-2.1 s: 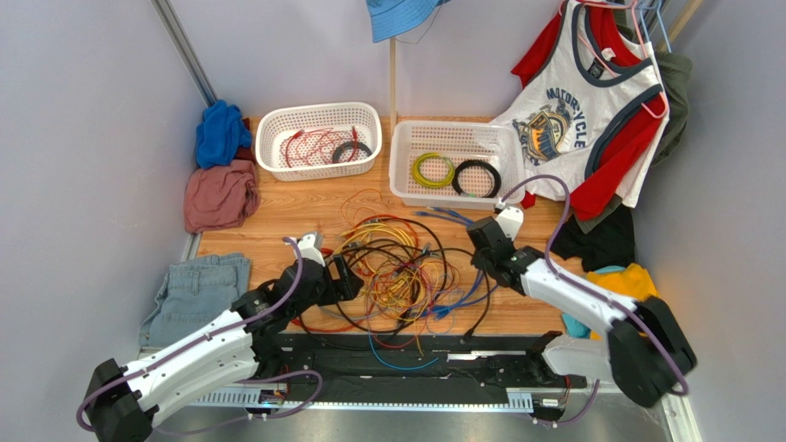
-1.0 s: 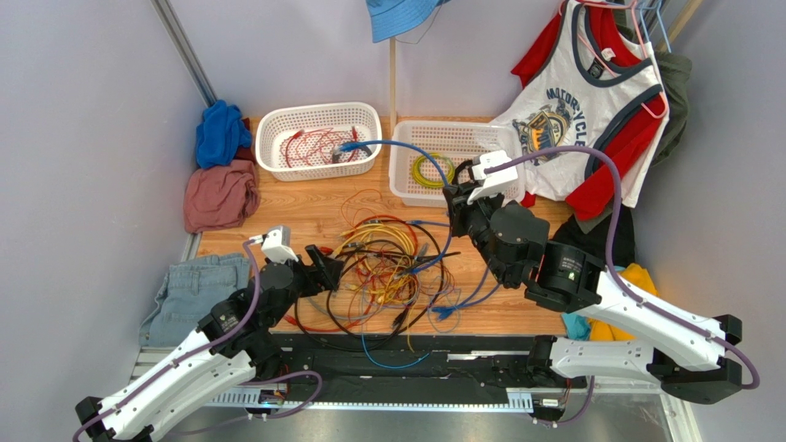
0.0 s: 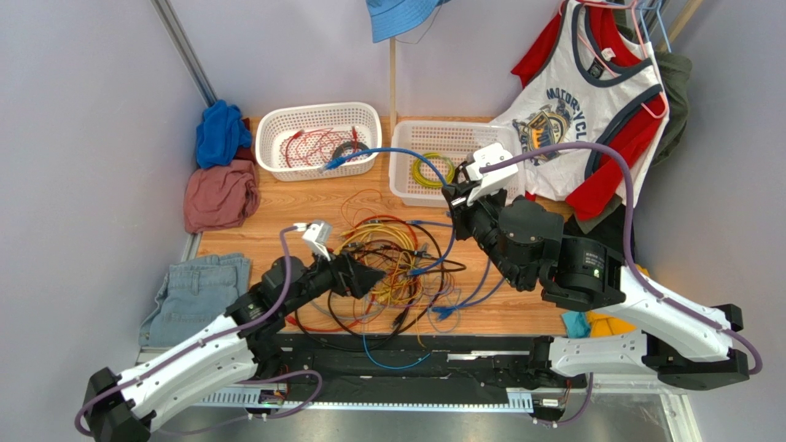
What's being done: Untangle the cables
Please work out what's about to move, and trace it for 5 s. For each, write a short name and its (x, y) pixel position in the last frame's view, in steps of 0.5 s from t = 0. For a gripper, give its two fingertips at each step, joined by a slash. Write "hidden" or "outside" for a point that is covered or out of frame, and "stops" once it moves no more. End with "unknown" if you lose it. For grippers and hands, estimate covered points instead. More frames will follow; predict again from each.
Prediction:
blue ethernet cable: (415, 194) (408, 194) (408, 194) (409, 197) (403, 217) (425, 200) (464, 152) (457, 131) (460, 152) (465, 168) (465, 168)
robot's left gripper: (363, 264)/(384, 271) (394, 267)/(408, 284) (401, 271)/(407, 281) (384, 259)/(384, 259) (360, 219)/(360, 219) (368, 230)/(368, 230) (348, 271)/(348, 271) (343, 275)/(343, 275) (340, 273)/(340, 273) (340, 272)/(340, 272) (343, 253)/(343, 253)
robot's right gripper: (446, 187)/(446, 187) (434, 185)/(434, 185) (436, 185)/(436, 185) (447, 189)/(447, 189) (439, 212)/(439, 212) (431, 205)/(431, 205) (492, 153)/(492, 153) (483, 136)/(483, 136) (481, 157)/(483, 158) (474, 157)/(497, 165) (409, 250)/(428, 245)

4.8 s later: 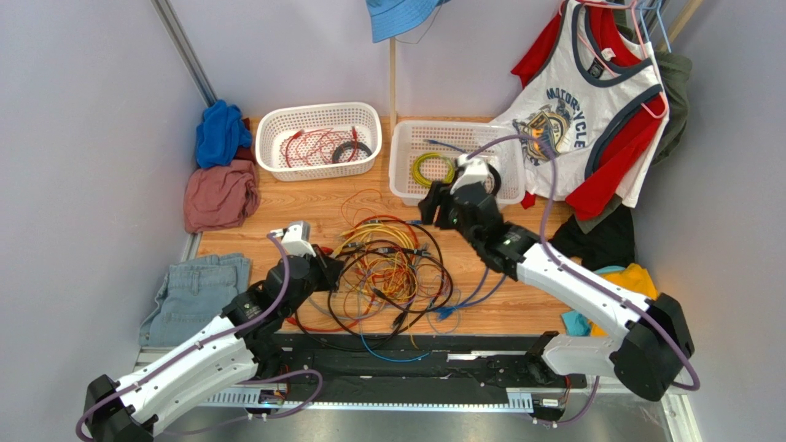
blue ethernet cable: (479, 263) (479, 263) (479, 263) (479, 263) (479, 263) (477, 260) (467, 238) (455, 192) (411, 189) (388, 202) (388, 214)
robot's left gripper: (342, 261)/(342, 261) (336, 256)/(336, 256) (334, 258)/(334, 258) (335, 262)/(335, 262) (338, 265)/(338, 265) (341, 269)/(341, 269) (325, 271)/(344, 268) (309, 257)/(338, 251) (368, 248)/(390, 256) (381, 243)/(397, 257) (402, 259)/(413, 268)
robot's right gripper: (422, 203)/(443, 203) (418, 263)/(438, 258) (465, 251)/(485, 255) (474, 254)/(492, 259) (494, 254)/(512, 264) (500, 261)/(506, 265) (491, 236)/(491, 236) (485, 180)/(485, 180) (444, 180)/(444, 180) (420, 188)/(420, 188) (403, 200)/(403, 200)

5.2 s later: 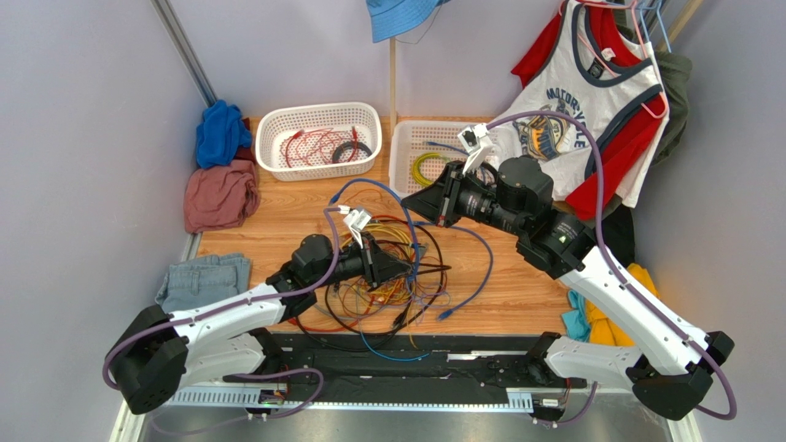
blue ethernet cable: (388, 217) (420, 274) (418, 276) (417, 275) (422, 262) (430, 201) (431, 184) (422, 200) (421, 205) (422, 207) (436, 192)
robot's left gripper: (410, 266)/(410, 266) (359, 245)/(359, 245) (347, 257)/(351, 257) (345, 269)/(350, 268) (345, 273)/(351, 273) (345, 273)/(350, 272) (350, 270)/(365, 271) (390, 273)/(404, 289) (419, 287)/(425, 299) (410, 283)/(410, 283) (373, 250)/(373, 250)
robot's right gripper: (403, 200)/(403, 200) (427, 188)/(427, 188) (426, 236)/(447, 232) (437, 255)/(456, 252) (447, 256)/(447, 256) (469, 187)/(469, 187) (465, 186)/(465, 186) (455, 192)/(455, 192) (452, 194)/(452, 194) (455, 194)/(455, 194) (464, 191)/(464, 191)

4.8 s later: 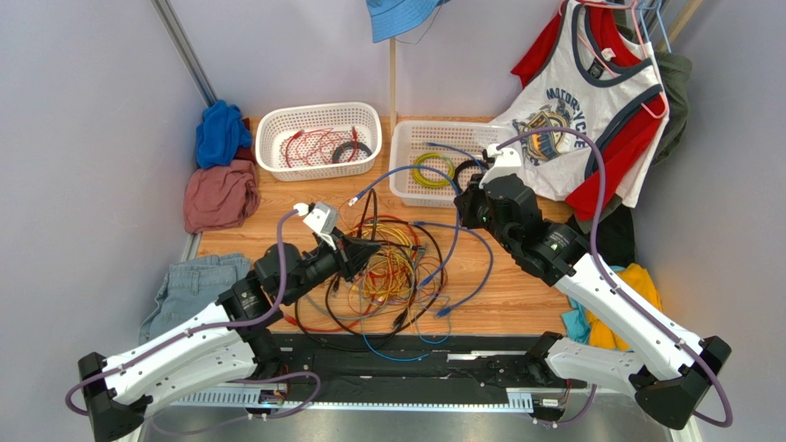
blue ethernet cable: (426, 210) (459, 149) (466, 134) (467, 147) (469, 153) stops
long black cable: (375, 274) (367, 282) (364, 286) (364, 286) (364, 286) (362, 285) (360, 284) (360, 285) (362, 284) (375, 278) (374, 280)
loosely looped yellow cable: (383, 263) (371, 264) (366, 265) (365, 265) (365, 265) (362, 265) (361, 265) (360, 266) (362, 266) stops
robot's left gripper: (380, 244)/(380, 244) (352, 277)/(352, 277) (347, 281)/(347, 281) (344, 281)/(344, 281) (345, 279)/(345, 279) (343, 274)/(343, 274) (332, 255)/(332, 255) (311, 268)/(341, 261) (316, 278)/(342, 272) (338, 272)/(363, 269) (315, 265)/(342, 259)
robot's right gripper: (458, 199)/(458, 199) (491, 147)/(491, 147) (491, 144)/(491, 144) (481, 148)/(494, 156) (481, 138)/(497, 148) (448, 201)/(465, 204) (407, 257)/(421, 253) (390, 293)/(408, 282) (394, 284)/(394, 284) (409, 227)/(409, 227) (403, 260)/(409, 256)

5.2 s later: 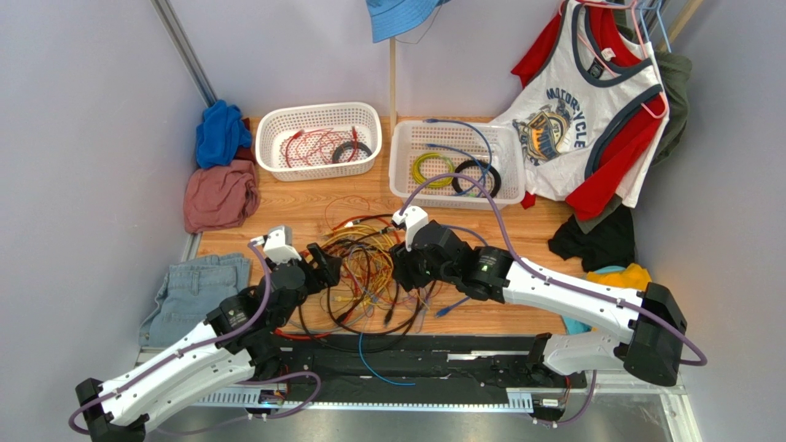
thin light-blue wire: (379, 336) (386, 334) (379, 320) (354, 253) (376, 230) (380, 242) (394, 237) (472, 179) (464, 166) (458, 169) (452, 174)
robot's left gripper: (312, 265)/(339, 258) (328, 265)/(354, 261) (347, 265)/(347, 265) (316, 208)/(316, 208) (365, 197)/(365, 197) (368, 204)/(368, 204) (358, 217)/(362, 220) (340, 254)/(368, 257) (337, 277)/(359, 276) (334, 287)/(356, 285) (338, 289)/(359, 287)
robot's right gripper: (394, 274)/(407, 264) (394, 271)/(405, 264) (393, 281)/(402, 275) (404, 276)/(415, 268) (400, 257)/(419, 242) (384, 225)/(407, 211) (403, 194)/(403, 194) (479, 89)/(479, 89) (465, 90)/(465, 90) (463, 112)/(463, 112) (443, 144)/(463, 147)

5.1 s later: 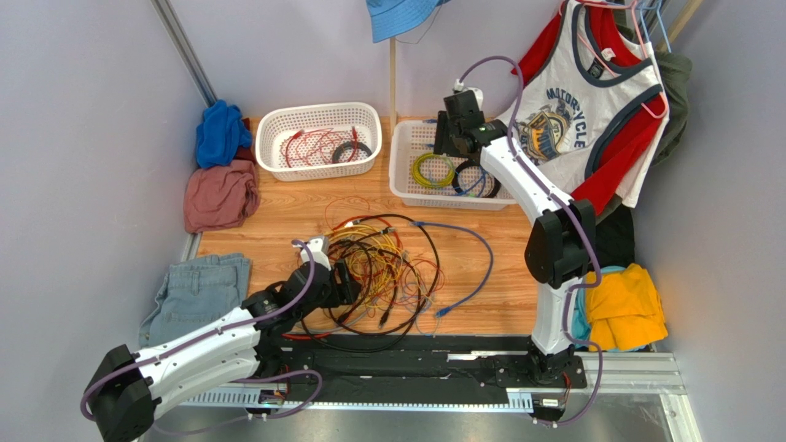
robot's left gripper: (339, 287)/(360, 285) (339, 279)/(360, 277) (336, 278)/(358, 276) (336, 281)/(357, 279) (334, 283)/(355, 280) (325, 273)/(346, 270) (331, 260)/(344, 265) (352, 260)/(365, 267) (368, 261)/(368, 261) (349, 242)/(365, 248) (383, 258)/(392, 263)
robot's right gripper: (443, 148)/(463, 150) (421, 204)/(440, 202) (406, 293)/(423, 284) (424, 303)/(440, 297) (427, 300)/(427, 300) (402, 233)/(402, 233) (381, 249)/(381, 249) (383, 252)/(383, 252) (392, 259)/(392, 259) (402, 261)/(402, 261) (401, 261)/(401, 261)

